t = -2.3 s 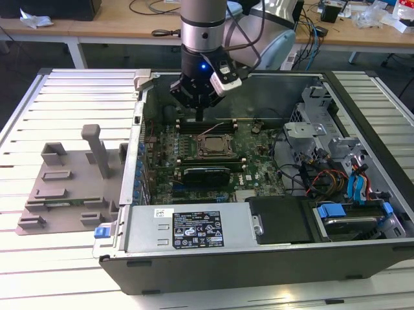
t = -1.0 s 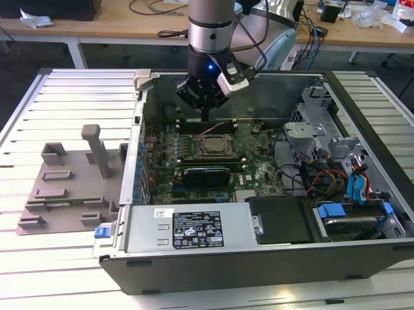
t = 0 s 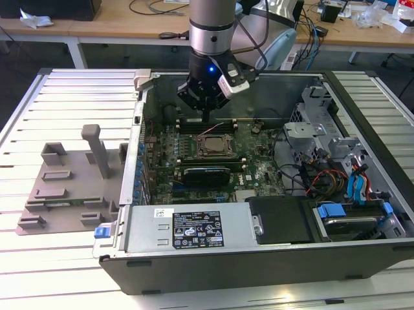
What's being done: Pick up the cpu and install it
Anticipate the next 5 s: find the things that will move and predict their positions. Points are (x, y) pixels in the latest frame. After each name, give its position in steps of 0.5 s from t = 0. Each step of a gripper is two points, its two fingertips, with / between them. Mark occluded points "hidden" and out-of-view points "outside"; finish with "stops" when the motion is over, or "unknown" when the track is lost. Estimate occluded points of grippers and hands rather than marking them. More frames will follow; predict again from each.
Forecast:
gripper: (205, 121)/(205, 121) (205, 121)/(205, 121) (205, 122)/(205, 122) (205, 124)/(205, 124) (205, 126)/(204, 126) (204, 126)/(204, 126) (206, 129)/(206, 129) (210, 131)/(210, 131) (214, 133)/(214, 133) (216, 134)/(216, 134) (218, 135)/(218, 135)

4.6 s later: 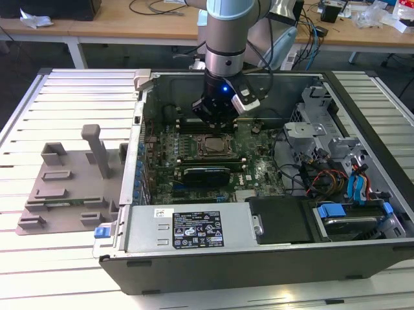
gripper: (216, 134)/(216, 134) (219, 135)/(219, 135) (221, 134)/(221, 134) (222, 137)/(222, 137) (222, 140)/(222, 140) (222, 140)/(222, 140) (222, 140)/(222, 140) (223, 140)/(222, 140) (223, 137)/(223, 137) (224, 130)/(224, 130) (225, 128)/(224, 128)

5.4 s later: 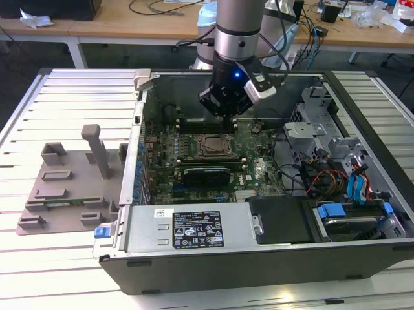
gripper: (225, 127)/(224, 127) (225, 125)/(225, 125) (225, 122)/(225, 122) (226, 117)/(226, 117) (226, 117)/(226, 117) (226, 116)/(226, 116) (227, 118)/(226, 118) (227, 119)/(227, 119) (227, 120)/(227, 120) (227, 121)/(227, 121) (228, 123)/(227, 124)

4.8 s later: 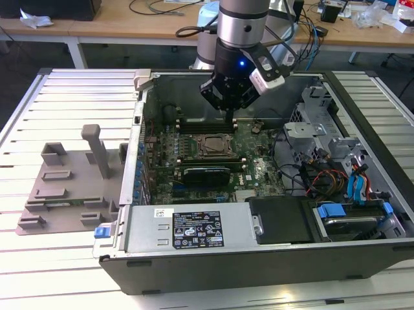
gripper: (227, 122)/(227, 122) (228, 124)/(227, 124) (227, 123)/(227, 123) (228, 125)/(227, 125) (228, 134)/(228, 135) (224, 142)/(224, 142) (221, 144)/(221, 144) (221, 147)/(220, 147) (220, 149)/(220, 149) (219, 151)/(219, 151) (218, 153)/(218, 153)

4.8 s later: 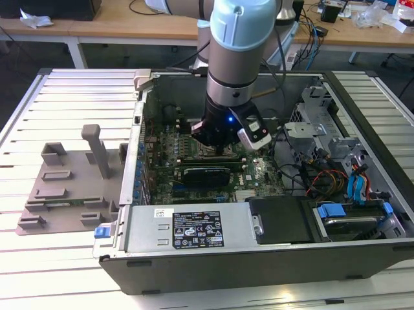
gripper: (218, 152)/(218, 152) (218, 154)/(217, 154) (216, 156)/(216, 156) (207, 158)/(207, 158) (202, 159)/(201, 159) (197, 159)/(197, 159) (194, 158)/(194, 158) (194, 156)/(194, 156) (194, 156)/(194, 156) (194, 156)/(194, 156) (195, 152)/(195, 152)

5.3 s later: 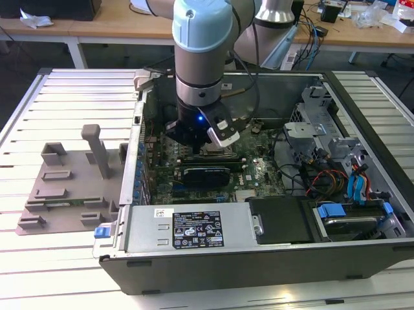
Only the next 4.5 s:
gripper: (196, 152)/(196, 152) (199, 149)/(199, 149) (201, 147)/(201, 147) (201, 146)/(201, 146) (201, 146)/(201, 146) (201, 146)/(201, 146) (201, 144)/(201, 144) (206, 142)/(205, 142) (215, 144)/(215, 144) (217, 140)/(217, 140)

